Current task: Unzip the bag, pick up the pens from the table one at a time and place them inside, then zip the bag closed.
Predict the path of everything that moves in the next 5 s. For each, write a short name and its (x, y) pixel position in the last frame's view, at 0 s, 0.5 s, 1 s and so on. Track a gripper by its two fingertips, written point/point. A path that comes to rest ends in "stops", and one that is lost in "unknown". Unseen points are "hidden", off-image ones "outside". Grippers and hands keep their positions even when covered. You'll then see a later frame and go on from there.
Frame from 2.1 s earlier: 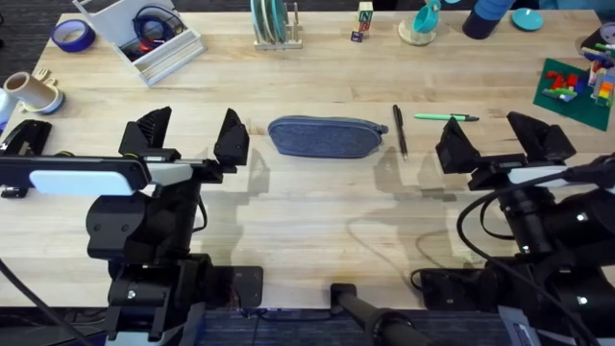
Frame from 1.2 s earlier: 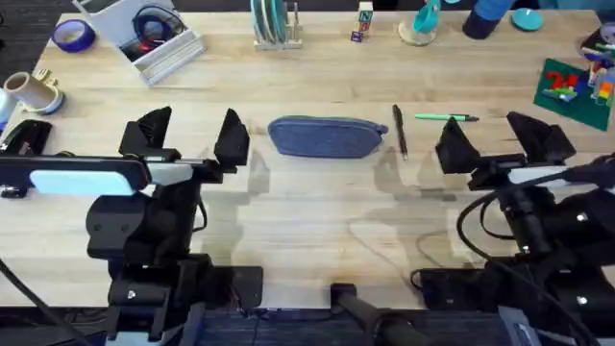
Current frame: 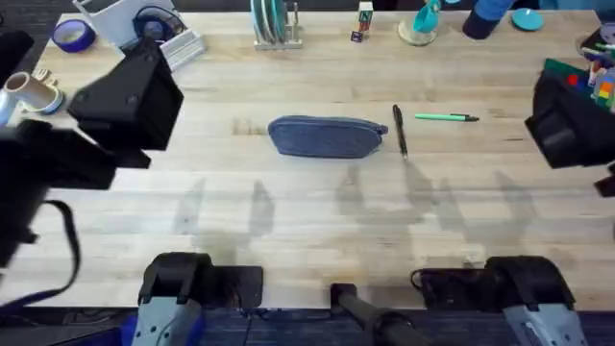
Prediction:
robot's left gripper: (27, 34)/(138, 37) (56, 32)/(156, 33) (83, 22)/(175, 33) (104, 24)/(188, 34) (107, 19)/(191, 42) (121, 18)/(195, 68) (169, 8)/(219, 78) (203, 42)/(227, 118) (207, 48)/(218, 111) (236, 83)/(240, 133) (264, 103)/(264, 142)
robot's right gripper: (556, 70)/outside (552, 67)/outside (548, 73)/outside (526, 85)/(601, 69) (527, 81)/(602, 65) (527, 81)/(602, 65) (527, 81)/(602, 65) (527, 81)/(602, 65) (526, 87)/(600, 71) (525, 92)/(599, 76) (524, 111)/(595, 95)

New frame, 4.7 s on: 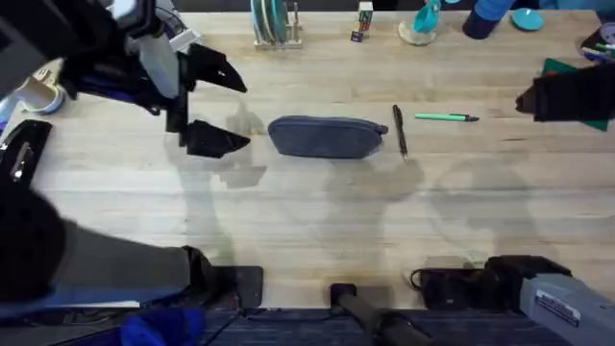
robot's left gripper: (247, 91)/(250, 136) (276, 108)/(273, 146) (286, 109)/(282, 146) (284, 124)/(284, 129) stops
robot's right gripper: (525, 98)/(598, 83) (524, 109)/(596, 94) (524, 109)/(596, 94) (524, 110)/(596, 95) (523, 124)/(589, 84) (491, 163)/(517, 103) (447, 165)/(455, 109) (417, 148)/(419, 102) (389, 148)/(391, 106) (379, 149)/(383, 110) (374, 154)/(377, 118)

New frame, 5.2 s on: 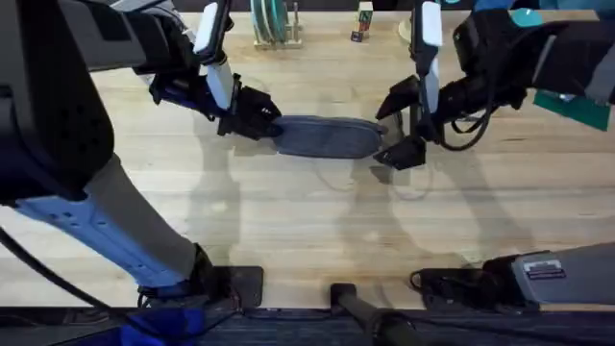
robot's right gripper: (374, 154)/(377, 118) (374, 151)/(377, 121) (375, 134)/(375, 134) (386, 127)/(386, 127) (386, 125)/(386, 125) (385, 125)/(385, 125) (384, 125)/(384, 125) (381, 122)/(381, 122) (376, 114)/(376, 113) (359, 113)/(359, 113) (337, 116)/(337, 115)

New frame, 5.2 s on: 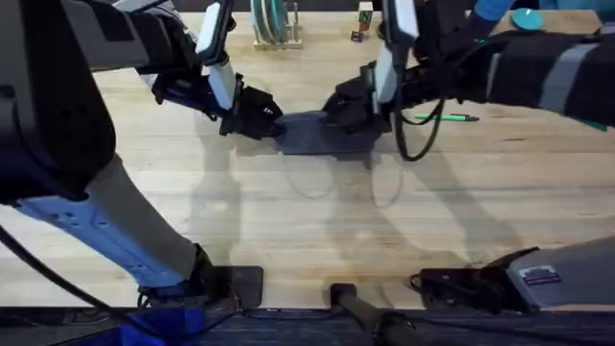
robot's left gripper: (286, 125)/(286, 125) (286, 125)/(286, 126) (285, 125)/(285, 125) (285, 125)/(285, 125) (285, 125)/(285, 125) (285, 124)/(285, 125) (287, 106)/(284, 143) (286, 105)/(283, 143) (260, 82)/(262, 127) (222, 85)/(234, 136) (197, 97)/(223, 150)
robot's right gripper: (320, 119)/(320, 119) (296, 124)/(296, 124) (287, 123)/(287, 123) (286, 122)/(286, 122) (279, 124)/(279, 124) (275, 152)/(271, 106) (275, 153)/(272, 107) (276, 152)/(273, 106) (291, 141)/(295, 92) (329, 145)/(341, 90) (381, 136)/(407, 81)

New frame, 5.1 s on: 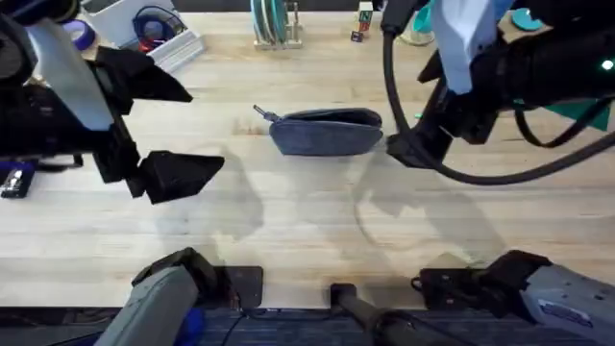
robot's right gripper: (389, 135)/(417, 80) (394, 134)/(424, 80) (403, 117)/(415, 96) (397, 127)/(397, 127) (384, 125)/(384, 125) (366, 111)/(366, 111) (360, 112)/(360, 112) (356, 117)/(356, 117) (348, 123)/(348, 122) (347, 128)/(347, 127) (345, 149)/(348, 111)

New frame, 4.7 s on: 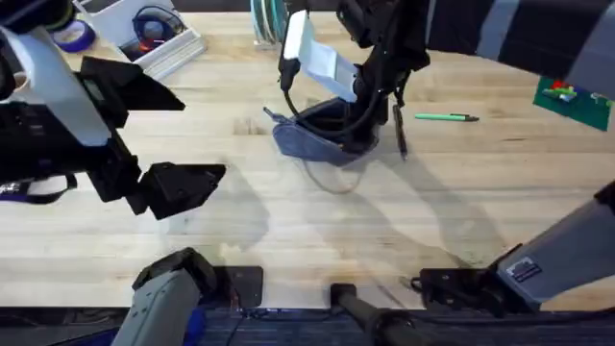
robot's right gripper: (345, 144)/(348, 114) (346, 149)/(349, 111) (351, 140)/(360, 99) (378, 128)/(402, 85) (424, 145)/(443, 100) (441, 141)/(457, 98) (445, 131)/(462, 93) (438, 131)/(452, 97) (428, 131)/(441, 101) (429, 135)/(440, 106) (431, 136)/(442, 106)

